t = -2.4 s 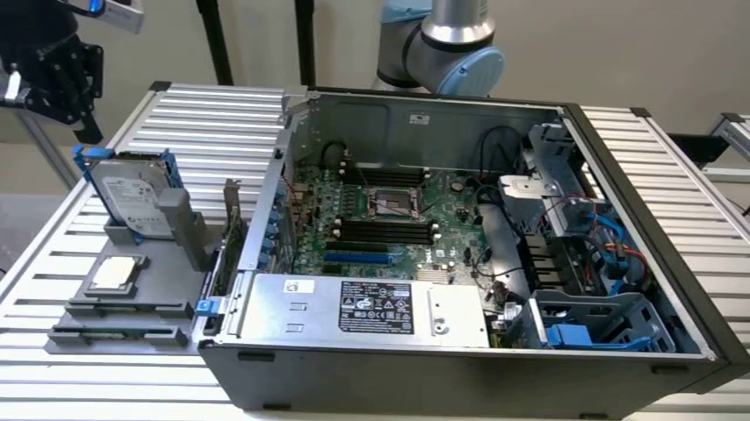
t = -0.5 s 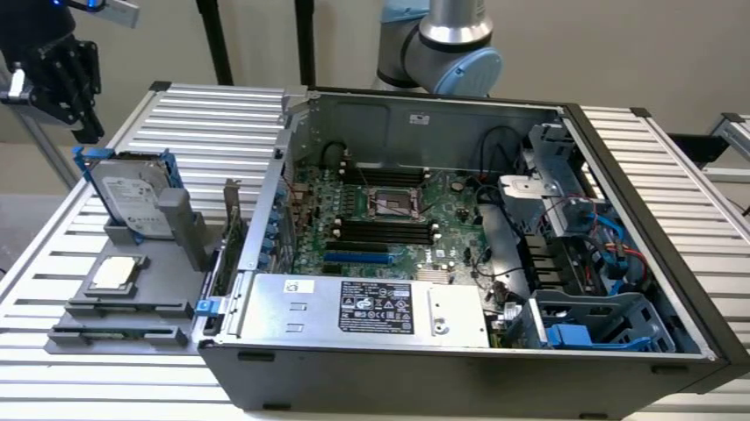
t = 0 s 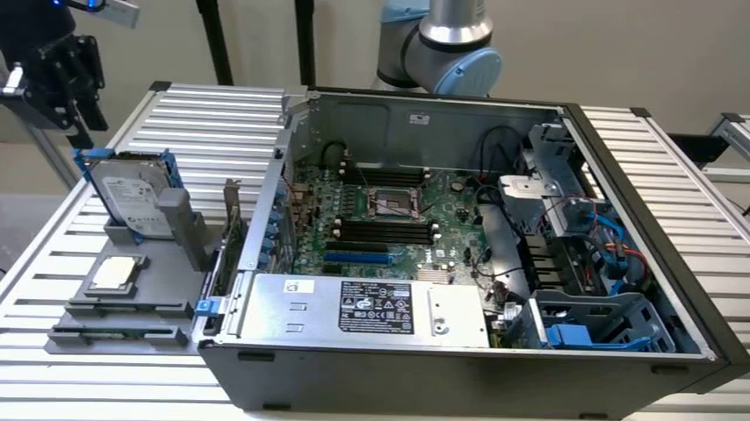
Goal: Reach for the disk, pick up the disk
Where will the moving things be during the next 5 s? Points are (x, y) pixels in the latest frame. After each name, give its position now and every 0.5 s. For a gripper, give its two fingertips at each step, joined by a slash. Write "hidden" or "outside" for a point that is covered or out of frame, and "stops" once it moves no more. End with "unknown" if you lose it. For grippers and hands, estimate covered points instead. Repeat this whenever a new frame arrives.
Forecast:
gripper: (98, 131)/(88, 145) (101, 129)/(85, 151) (102, 137)/(83, 163) (105, 144)/(86, 170) (109, 150)/(91, 176) (112, 155)/(95, 181) (116, 159)/(99, 185) stops

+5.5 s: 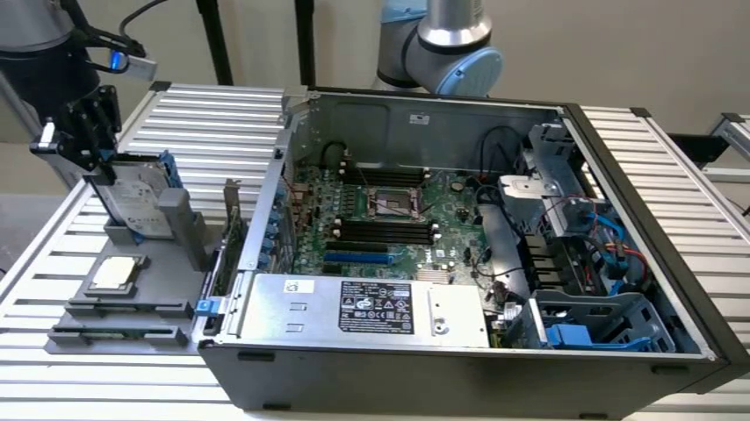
hard disk in blue caddy: (137, 195) (137, 195) (137, 196) (136, 198) (136, 198) (136, 198) (134, 192) (131, 185) (125, 171) (120, 157) (117, 143)
gripper: (116, 169)/(108, 182) (116, 170)/(108, 182) (116, 170)/(108, 182) (115, 171)/(107, 183) (115, 172)/(107, 184) (115, 172)/(107, 184) (112, 167)/(104, 179) (106, 157)/(98, 168) (99, 142)/(90, 154) (91, 127)/(82, 139) (85, 111)/(75, 123)

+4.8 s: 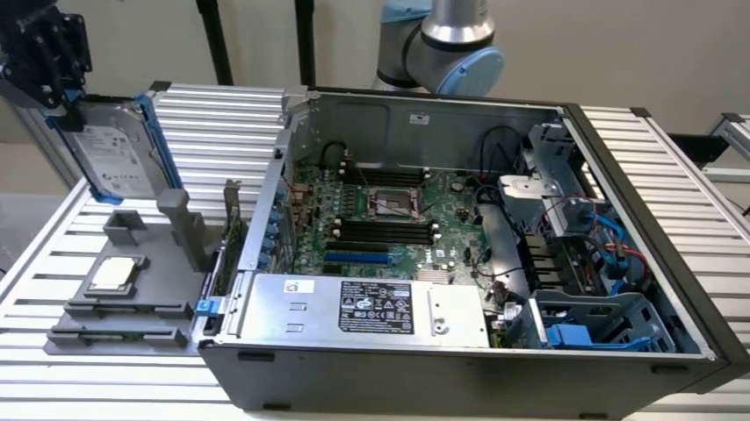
hard disk in blue caddy: (117, 149) (117, 135) (122, 122) (133, 108) (144, 94) (155, 84) (164, 80) (180, 81) (199, 84) (219, 88) (239, 92)
gripper: (86, 118)/(76, 129) (83, 101)/(73, 113) (88, 85)/(78, 96) (99, 67)/(88, 79) (110, 51)/(100, 63) (121, 40)/(110, 52) (129, 36)/(119, 48) (140, 34)/(129, 46) (156, 36)/(146, 49) (178, 41)/(169, 53) (203, 45)/(195, 58)

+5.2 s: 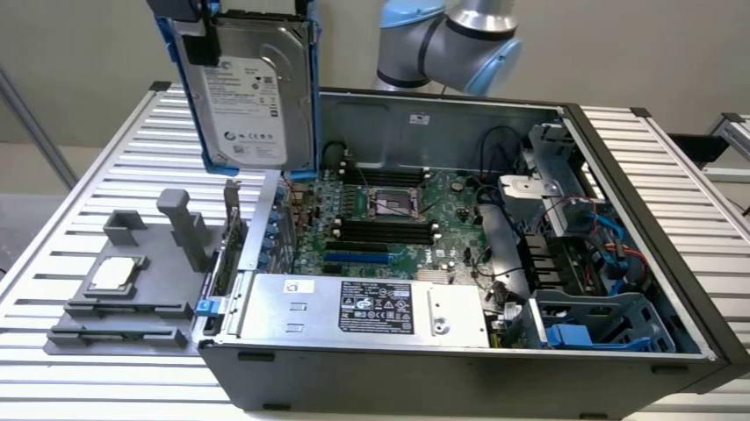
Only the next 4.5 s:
hard disk in blue caddy: (247, 94) (275, 101) (302, 108) (330, 115) (359, 123) (388, 131) (419, 139) (450, 148) (482, 157) (514, 164)
gripper: (213, 46)/(206, 60) (239, 51)/(233, 65) (266, 58)/(261, 72) (292, 65)/(289, 80) (320, 73)/(317, 89) (349, 80)/(349, 97) (380, 87)/(382, 105) (412, 95)/(415, 113) (445, 103)/(450, 122) (478, 110)/(486, 131)

